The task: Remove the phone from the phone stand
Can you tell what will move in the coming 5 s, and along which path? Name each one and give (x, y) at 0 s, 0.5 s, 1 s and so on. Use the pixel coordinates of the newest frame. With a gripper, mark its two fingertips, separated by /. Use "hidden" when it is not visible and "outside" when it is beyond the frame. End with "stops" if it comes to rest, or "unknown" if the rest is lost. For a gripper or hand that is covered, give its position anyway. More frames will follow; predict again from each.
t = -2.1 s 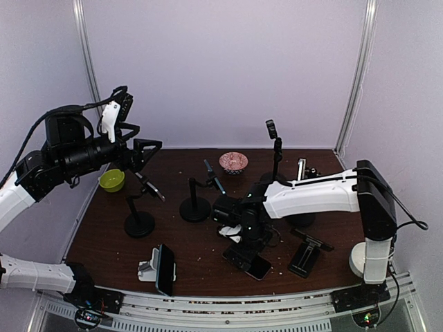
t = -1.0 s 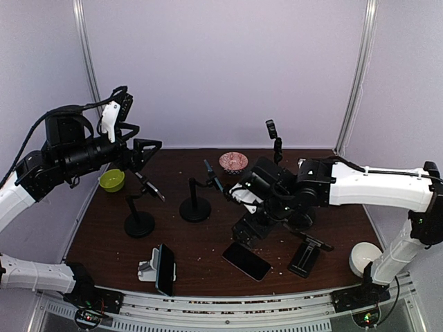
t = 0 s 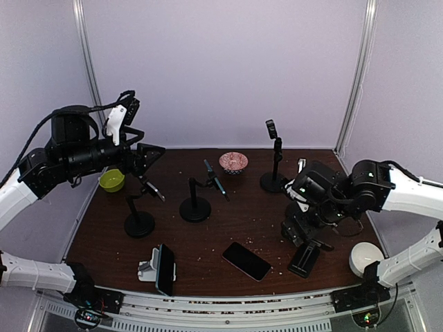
black phone: (312, 239) (312, 239) (312, 239) (312, 239) (313, 239) (309, 241) (310, 240) (312, 231) (312, 216) (299, 206) (269, 206)
robot's left gripper: (143, 134)/(163, 150) (146, 137)/(166, 153) (148, 141)/(168, 158) stops
robot's right gripper: (283, 233)/(309, 213) (292, 240)/(311, 216) (296, 239)/(311, 220) (290, 241)/(300, 227) (291, 237)/(295, 231) (291, 232)/(293, 230) (293, 231)/(294, 229) (297, 220)/(298, 218) (297, 203)/(298, 201) (288, 188)/(289, 186) (263, 187)/(265, 186)

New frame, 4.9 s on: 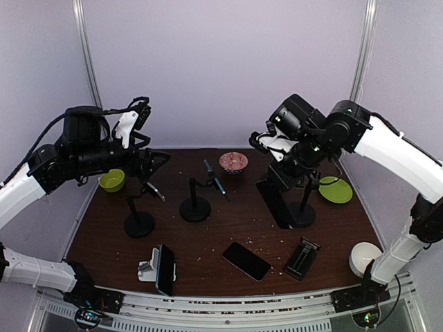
black phone: (275, 204) (232, 222) (206, 245) (200, 258) (201, 262) (201, 265) (202, 266) stops
robot's left gripper: (149, 140)/(169, 157) (149, 140)/(168, 156) (149, 140)/(168, 156) (149, 140)/(168, 156) (149, 140)/(168, 156) (149, 140)/(168, 156) (149, 140)/(168, 156) (149, 140)/(168, 156) (149, 140)/(168, 156) (149, 146)/(169, 162) (149, 177)/(167, 191)
robot's right gripper: (269, 185)/(270, 183) (226, 201)/(227, 200) (199, 223)/(201, 222) (194, 235)/(196, 235) (196, 241)/(198, 241) (197, 243)/(198, 243) (201, 242)/(203, 242) (205, 241)/(211, 241) (208, 240)/(216, 239) (210, 225)/(218, 223) (211, 219)/(221, 216)

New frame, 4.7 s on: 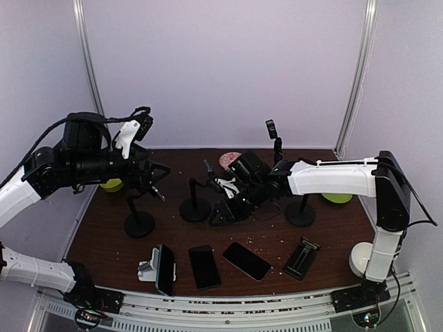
teal-edged phone: (165, 270) (165, 270) (165, 270) (165, 270) (165, 270) (165, 269) (168, 260) (170, 248) (159, 210) (144, 191) (141, 184)
robot's left gripper: (150, 154)/(169, 170) (148, 191)/(166, 204) (147, 218)/(166, 227) (149, 240)/(166, 248) (140, 273)/(153, 278) (154, 285)/(166, 289) (162, 286)/(163, 287) (159, 268)/(160, 269) (149, 230)/(150, 230) (133, 211)/(134, 211) (134, 204)/(135, 204)
robot's right gripper: (211, 224)/(220, 222) (212, 217)/(222, 214) (212, 221)/(223, 216) (213, 222)/(225, 217) (208, 219)/(220, 214) (211, 224)/(222, 219) (211, 224)/(223, 219) (210, 219)/(222, 214) (218, 193)/(231, 189) (225, 188)/(238, 184) (224, 190)/(237, 187)

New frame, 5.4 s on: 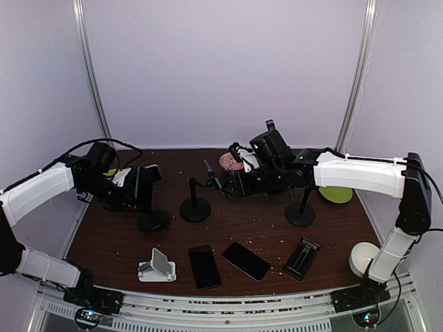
teal-edged phone: (144, 190) (146, 194) (152, 200) (159, 209) (163, 221) (165, 230) (172, 226) (181, 216) (185, 217) (179, 235) (179, 236)
black round-base phone stand: (150, 205) (145, 200) (137, 196) (133, 194) stops
silver-edged phone: (145, 176) hidden (114, 206) hidden hidden hidden hidden (114, 206) stops
robot's left gripper: (138, 210)/(139, 210) (142, 210)/(143, 210) (145, 221)/(146, 221) (155, 227)/(156, 227) (157, 241)/(158, 241) (158, 248)/(159, 247) (163, 240)/(165, 239) (176, 230)/(178, 230) (178, 230)/(180, 230) (168, 243)/(172, 242) (160, 236)/(166, 236)

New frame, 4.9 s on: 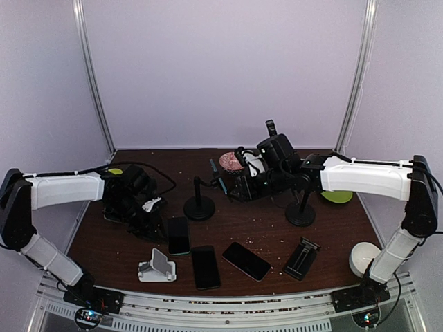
silver-edged phone: (114, 206) (114, 206) (114, 206) (114, 206) (114, 206) (114, 206) (114, 204) (114, 201) (110, 199) (104, 197) (99, 194)
robot's left gripper: (161, 241)/(167, 240) (129, 195)/(151, 196) (93, 183)/(119, 176) (101, 188)/(119, 179) (112, 193)/(125, 185) (114, 193)/(125, 186) (113, 188)/(124, 182) (117, 182)/(122, 179) (120, 179)/(124, 177) (117, 179)/(122, 179) (118, 180)/(123, 180)

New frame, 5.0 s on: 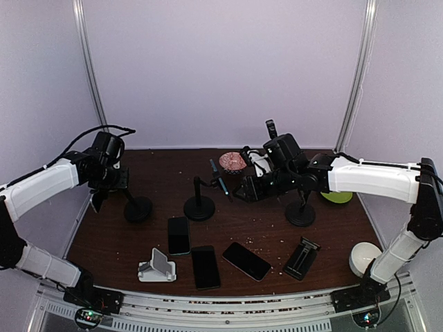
silver-edged phone: (99, 194) (101, 189) (103, 185) (106, 191) stops
robot's left gripper: (118, 180)/(123, 180) (121, 178)/(126, 179) (125, 176)/(130, 178) (127, 184)/(132, 185) (126, 183)/(134, 185) (123, 179)/(137, 182) (121, 175)/(139, 179) (118, 166)/(139, 170) (102, 159)/(124, 163) (70, 177)/(93, 183) (76, 195)/(100, 200)
robot's right gripper: (234, 194)/(246, 190) (233, 196)/(245, 192) (232, 196)/(244, 192) (233, 197)/(244, 193) (233, 197)/(244, 193) (233, 197)/(244, 193) (233, 197)/(244, 193) (233, 197)/(244, 193) (233, 195)/(245, 191) (229, 185)/(241, 181) (230, 188)/(242, 184)

